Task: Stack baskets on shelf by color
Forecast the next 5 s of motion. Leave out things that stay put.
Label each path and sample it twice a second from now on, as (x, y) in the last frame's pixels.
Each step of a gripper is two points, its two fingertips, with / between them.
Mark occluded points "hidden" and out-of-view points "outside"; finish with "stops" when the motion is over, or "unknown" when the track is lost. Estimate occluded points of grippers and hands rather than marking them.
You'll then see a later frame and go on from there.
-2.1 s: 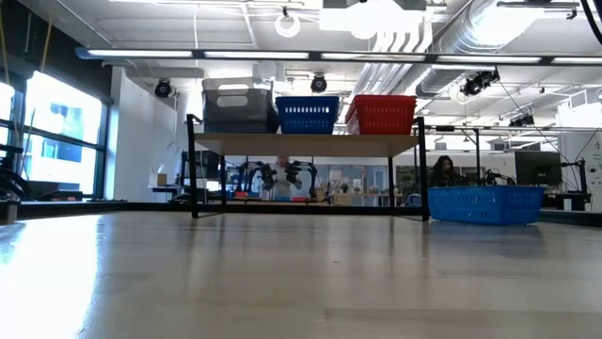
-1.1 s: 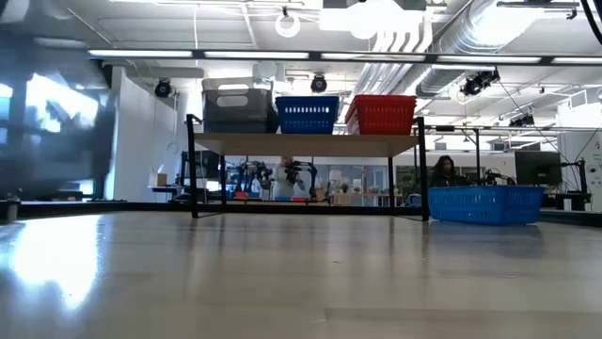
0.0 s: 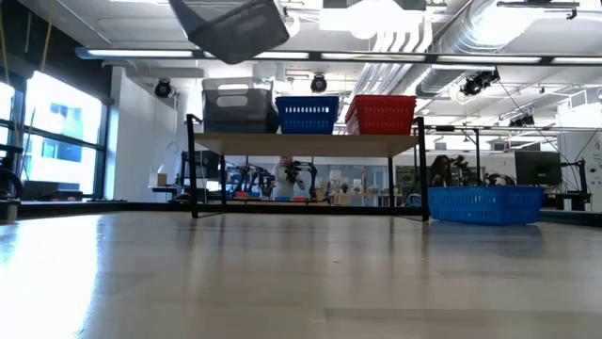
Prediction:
translucent gray basket: (229, 19) (235, 34) (237, 50) (242, 60) (240, 68) (239, 76) (238, 82) (239, 89) (240, 94) stops
left gripper: outside (219, 29)/(223, 26) (222, 48)/(226, 44) (226, 56)/(229, 52) (227, 62)/(230, 58) (227, 68)/(231, 65) (229, 69)/(233, 67) (232, 68)/(235, 65) (232, 64)/(236, 62) (221, 63)/(225, 61) (204, 72)/(208, 69)

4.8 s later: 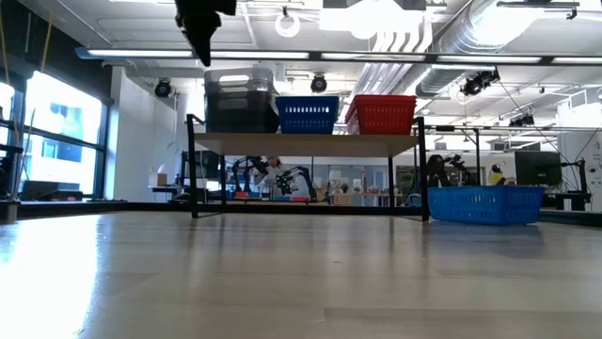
blue plastic basket: (485, 204) (485, 204) (485, 204) (485, 204) (485, 204) (485, 204) (485, 204) (485, 204) (485, 204) (485, 204) (520, 200)
left gripper: (206, 67)/(210, 64) (201, 79)/(206, 77) (201, 78)/(207, 76) (208, 58)/(214, 55) (214, 37)/(221, 33) (212, 31)/(219, 26) (208, 28)/(215, 23) outside outside outside outside
right gripper: outside outside outside outside (447, 17)/(453, 23) (481, 58)/(487, 62) (524, 110)/(530, 111) (514, 146)/(530, 146) (509, 177)/(527, 182) (510, 195)/(528, 204) (536, 194)/(548, 200)

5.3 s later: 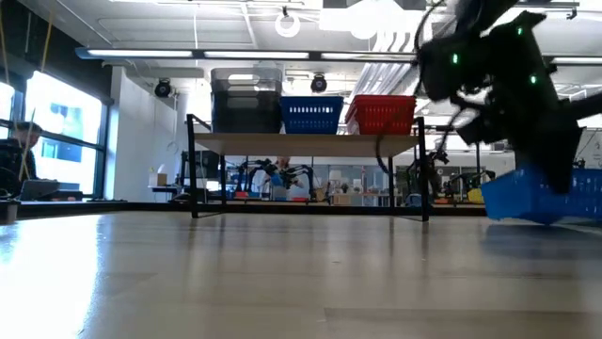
blue plastic basket: (546, 196) (504, 129) (432, 60) (387, 33) (367, 26) (346, 19) (337, 54) (328, 77) (330, 77) (330, 79) (325, 93)
right gripper: (555, 190)/(563, 194) (497, 105)/(503, 108) outside outside outside (339, 7)/(342, 10) (329, 41)/(332, 45) (320, 64)/(323, 68) stops

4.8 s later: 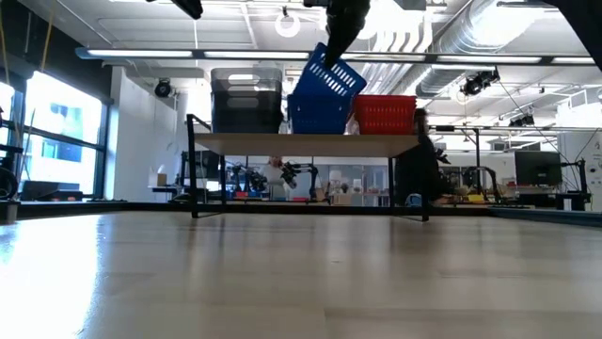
blue plastic basket: (328, 83) (320, 109) (320, 109) (320, 109) (319, 111) stops
left gripper: (196, 20)/(201, 16) (196, 20)/(201, 16) (196, 20)/(201, 16) (196, 20)/(201, 16) (196, 20)/(201, 16) (196, 20)/(201, 16) (196, 20)/(201, 16) (196, 19)/(201, 15) (182, 22)/(184, 16) (165, 25)/(161, 17) (147, 29)/(139, 18)
right gripper: (324, 68)/(326, 72) (318, 65)/(322, 69) (311, 63)/(315, 67) (295, 82)/(300, 88) (291, 92)/(296, 98) (302, 94)/(308, 99) (322, 93)/(329, 97) (329, 86)/(335, 91) (352, 64)/(357, 71) (379, 38)/(384, 47) (406, 11)/(410, 23)

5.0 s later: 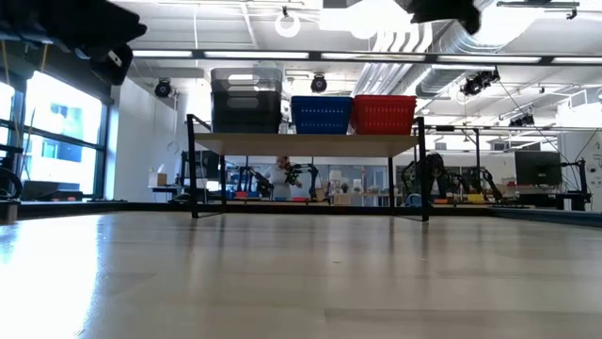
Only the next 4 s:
left gripper: (147, 29)/(139, 18) (161, 64)/(155, 53) (169, 97)/(167, 88) (169, 114)/(166, 104) (167, 131)/(165, 122) stops
right gripper: (406, 11)/(410, 23) (457, 17)/(459, 30) (479, 39)/(480, 51) (482, 72)/(485, 82) (470, 110)/(470, 121) (471, 115)/(470, 125) stops

